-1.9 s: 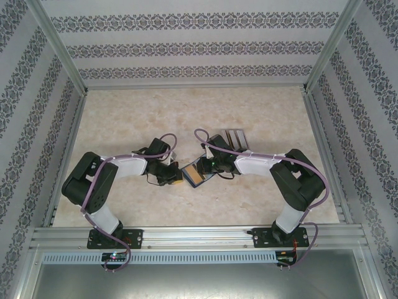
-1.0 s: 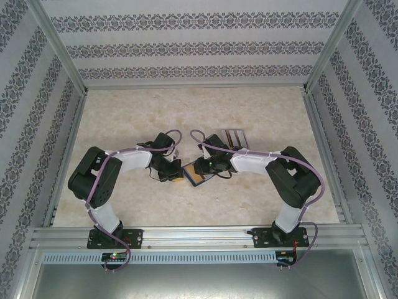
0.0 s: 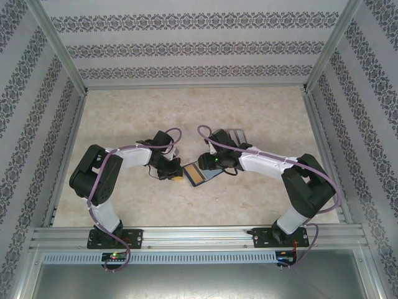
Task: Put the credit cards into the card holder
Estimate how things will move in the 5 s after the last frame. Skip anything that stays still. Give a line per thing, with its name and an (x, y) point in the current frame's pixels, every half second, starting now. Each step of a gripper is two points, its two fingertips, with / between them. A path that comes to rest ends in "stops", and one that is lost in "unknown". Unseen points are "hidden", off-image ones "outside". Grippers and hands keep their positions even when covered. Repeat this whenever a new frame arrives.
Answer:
robot's left gripper: (181, 177)/(181, 177) (179, 175)/(179, 175) (178, 175)/(179, 175) (178, 175)/(179, 175) (178, 175)/(179, 174) (178, 174)/(179, 174) (177, 174)/(178, 174) (177, 174)/(178, 173) (172, 170)/(174, 169) (167, 165)/(172, 162) (169, 166)/(177, 162)
robot's right gripper: (201, 164)/(210, 163) (213, 168)/(221, 168) (212, 169)/(220, 169) (209, 168)/(214, 168) (205, 167)/(210, 167) (203, 166)/(207, 166) (203, 174)/(209, 173) (205, 176)/(208, 175) (197, 182)/(201, 178) (199, 180)/(206, 171) (221, 141)/(232, 138)

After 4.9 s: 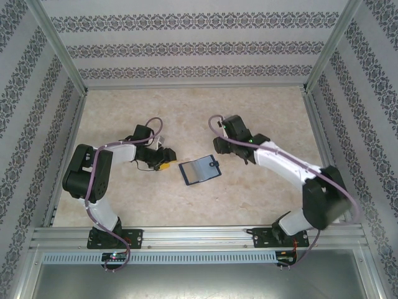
clear card stand: hidden (236, 142) (237, 142) (239, 141) (240, 141) (241, 141) (241, 141) (243, 141) stops
robot's right gripper: (218, 143)/(229, 140) (222, 141)/(234, 137) (230, 138)/(237, 135) (233, 137)/(237, 135) (236, 134)/(238, 133) (234, 136)/(240, 132) (234, 139)/(243, 134) (237, 137)/(245, 132) (239, 135)/(244, 132) (234, 138)/(241, 135) (235, 134)/(247, 133)

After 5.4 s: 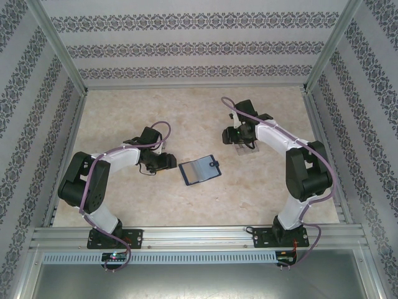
clear card stand: (246, 141) (243, 142) (241, 142) (241, 142) (241, 142) (238, 142) (234, 142) (232, 142) (232, 142) (230, 141) (228, 141)
orange credit card: (240, 138) (238, 139) (236, 139) (236, 139) (236, 139) (234, 139) (232, 139) stops
black credit card: (248, 138) (245, 139) (243, 139) (243, 139) (243, 139) (239, 139) (235, 139) (233, 139) (233, 139) (231, 139) (229, 139)

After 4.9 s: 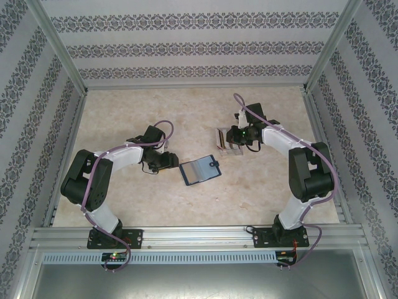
orange credit card: (229, 139) (229, 138) (221, 151) (214, 168) (208, 173) (204, 169) (204, 168) (202, 167) (202, 167) (202, 168) (199, 169)
robot's left gripper: (166, 169)/(177, 166) (167, 169)/(177, 166) (173, 174)/(183, 172) (176, 180)/(181, 179) (176, 180)/(181, 179) stops
robot's right gripper: (227, 139)/(228, 140) (231, 138)/(232, 138) (239, 142)/(239, 142) (218, 173)/(218, 173) (213, 173)/(214, 173) (209, 168)/(209, 168) (211, 167)/(211, 167) (207, 166)/(207, 166) (206, 167)/(206, 167) (208, 167)/(208, 167) (204, 169)/(204, 169)

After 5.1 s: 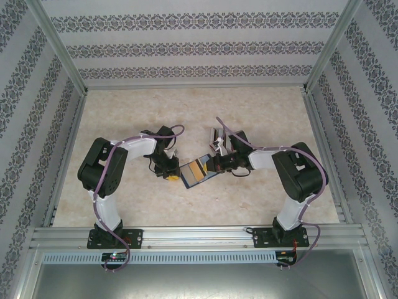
orange credit card: (198, 169) (202, 174) (203, 174) (200, 175) (196, 170) (191, 173) stops
robot's left gripper: (175, 179)/(178, 178) (176, 179)/(178, 178) (176, 179)/(178, 178) (176, 179)/(178, 178) (176, 179)/(178, 178) (175, 179)/(178, 178) (175, 178)/(178, 177) (170, 171)/(175, 169) (148, 162)/(160, 160) stops
robot's right gripper: (204, 169)/(204, 169) (208, 171)/(208, 171) (209, 173)/(210, 173) (206, 175)/(206, 175) (202, 168)/(202, 168) (196, 173)/(196, 173) (192, 177)/(196, 177) (207, 161)/(217, 161) (229, 135)/(241, 137) (224, 136)/(235, 137) (226, 138)/(237, 140)

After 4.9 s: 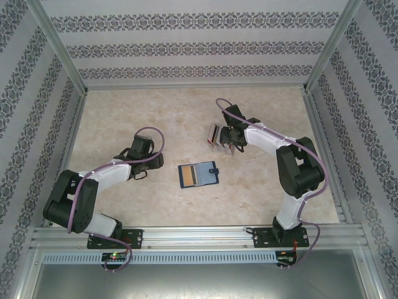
clear card stand: (221, 139) (229, 140) (236, 141) stops
black credit card: (223, 137) (230, 137) (236, 138) (237, 139) (238, 137) (227, 156) (219, 179) (222, 183) stops
robot's left gripper: (147, 160)/(159, 159) (148, 160)/(160, 158) (149, 159)/(161, 158) (150, 160)/(161, 158) (153, 156)/(165, 156) (170, 161)/(180, 162) (171, 173)/(180, 174) stops
robot's right gripper: (226, 138)/(237, 140) (234, 139)/(243, 139) (241, 139)/(248, 139) (244, 139)/(244, 139) (243, 132)/(244, 132) (228, 151)/(228, 151) (222, 175)/(222, 175) (225, 179)/(225, 179) (226, 179)/(226, 179) stops

